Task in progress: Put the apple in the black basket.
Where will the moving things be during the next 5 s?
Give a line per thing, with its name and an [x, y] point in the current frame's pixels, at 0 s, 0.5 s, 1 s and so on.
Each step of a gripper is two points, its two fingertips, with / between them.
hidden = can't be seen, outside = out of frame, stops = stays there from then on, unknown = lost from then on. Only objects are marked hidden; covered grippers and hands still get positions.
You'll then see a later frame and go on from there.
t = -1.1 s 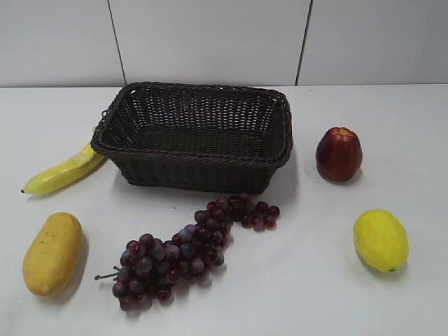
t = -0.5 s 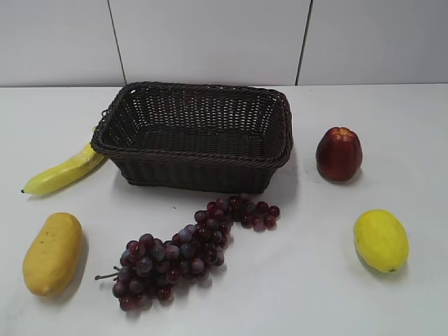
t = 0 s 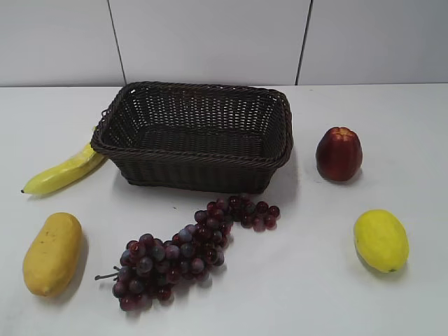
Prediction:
dark red apple: [339, 154] [339, 154] [339, 154] [339, 154] [339, 154] [339, 144] [285, 84] [238, 87] [224, 131] [223, 134] [223, 134]
robot's right gripper: outside outside [437, 81]/outside [333, 113]/[375, 106] [324, 141]/[362, 132] [324, 152]/[358, 144] [289, 50]/[325, 44] [214, 93]/[246, 83] [214, 139]/[243, 127] [213, 85]/[247, 69] outside

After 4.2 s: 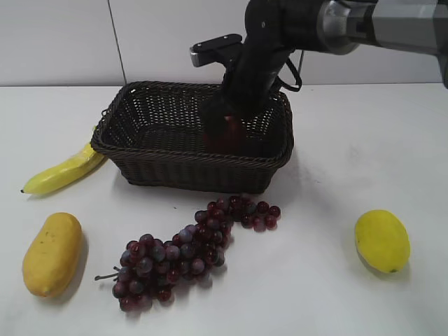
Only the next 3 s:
robot's right gripper: [212, 135]/[243, 122] [231, 26]/[270, 9] outside outside outside stops

